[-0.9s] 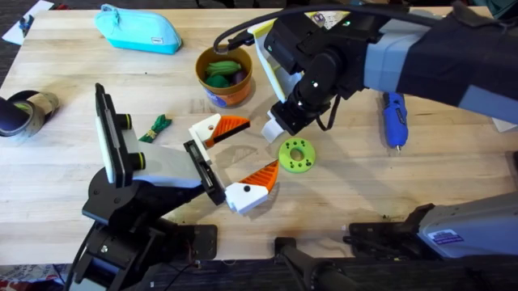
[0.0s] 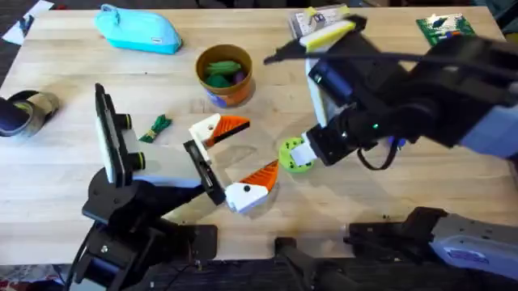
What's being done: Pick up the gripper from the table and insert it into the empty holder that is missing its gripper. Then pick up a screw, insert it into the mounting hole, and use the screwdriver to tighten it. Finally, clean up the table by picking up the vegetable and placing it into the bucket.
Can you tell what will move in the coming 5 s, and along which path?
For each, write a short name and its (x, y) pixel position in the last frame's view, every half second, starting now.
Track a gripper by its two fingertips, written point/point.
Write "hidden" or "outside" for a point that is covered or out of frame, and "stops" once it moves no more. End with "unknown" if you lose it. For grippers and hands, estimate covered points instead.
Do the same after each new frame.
small black screw: hidden hidden hidden hidden hidden hidden hidden (254, 103) (220, 114) (212, 127) (212, 127)
robot's right gripper: (302, 154)/(323, 142) (299, 168)/(315, 158) (302, 167)/(310, 162) (302, 167)/(308, 163) (307, 165)/(307, 165) (312, 161)/(312, 161) (299, 108)/(299, 108) (248, 91)/(248, 91) (211, 112)/(211, 112) (215, 123)/(215, 123) (212, 121)/(212, 121)

